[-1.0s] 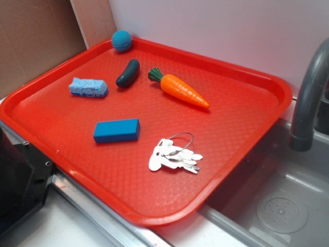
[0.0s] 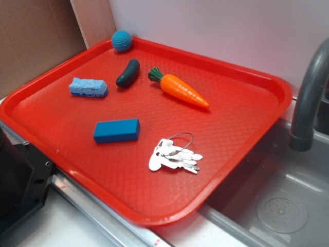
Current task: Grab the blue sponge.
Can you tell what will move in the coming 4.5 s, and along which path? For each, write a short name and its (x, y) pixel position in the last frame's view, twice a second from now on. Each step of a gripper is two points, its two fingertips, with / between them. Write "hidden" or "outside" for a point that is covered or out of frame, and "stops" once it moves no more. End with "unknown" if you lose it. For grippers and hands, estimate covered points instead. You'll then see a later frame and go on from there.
robot's right gripper: outside (88, 11)/(81, 27) (101, 26)/(78, 44) (91, 27)/(74, 45) (87, 16)/(79, 34) (84, 64)/(79, 78) (76, 74)/(70, 89) (80, 77)/(74, 94) (81, 84)/(75, 101) (80, 90)/(77, 102)

